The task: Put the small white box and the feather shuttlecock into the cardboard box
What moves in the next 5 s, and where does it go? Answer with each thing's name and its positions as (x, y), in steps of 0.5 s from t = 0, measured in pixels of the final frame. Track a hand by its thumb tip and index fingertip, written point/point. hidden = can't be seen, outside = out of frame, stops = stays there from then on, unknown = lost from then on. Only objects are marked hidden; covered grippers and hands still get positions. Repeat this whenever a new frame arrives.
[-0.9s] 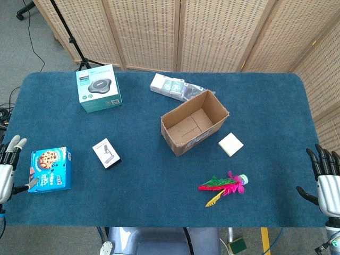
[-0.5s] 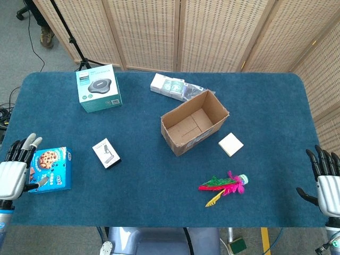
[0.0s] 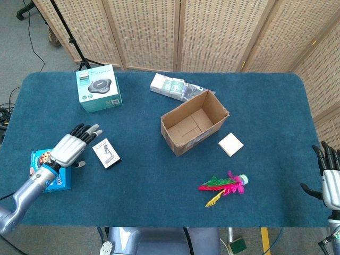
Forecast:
small white box: (107, 154) (107, 154) (109, 149) (135, 130) (170, 120) (192, 127) (206, 125) (206, 127) stops
left robot hand: (84, 163)/(101, 131) (96, 164)/(117, 138) (103, 159)/(123, 137) (130, 138)/(148, 121) (169, 128)/(187, 115) (189, 121)/(207, 103) (157, 118)/(172, 95) (79, 146)/(77, 111) (32, 167)/(19, 124) (33, 168)/(21, 125) (35, 169)/(23, 125)
right robot hand: (301, 184)/(313, 146) (302, 183)/(315, 145) (302, 183)/(314, 145) (301, 184)/(314, 146) (309, 182)/(325, 144) (311, 182)/(326, 144) (300, 184)/(310, 145) (279, 184)/(278, 147) (255, 187)/(243, 152) (249, 193)/(232, 163) (243, 195)/(228, 172)

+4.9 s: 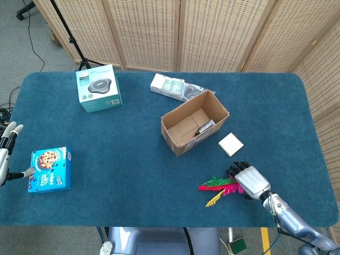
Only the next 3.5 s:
colorful feather shuttlecock: (224, 187) (230, 187) (234, 171) (204, 143) (180, 120) (184, 122) (191, 128) (191, 128)
left robot hand: (35, 169)/(23, 125) (35, 168)/(24, 125) (38, 168)/(28, 126) (39, 169)/(29, 127) (40, 169)/(31, 127) (40, 168)/(31, 126) (40, 169)/(31, 126) (38, 169)/(28, 127)
right robot hand: (244, 196)/(227, 172) (242, 192)/(231, 176) (244, 179)/(232, 161) (216, 148)/(204, 131) (194, 123)/(183, 108) (196, 121)/(185, 104) (200, 118)/(188, 93) (220, 123)/(206, 94)

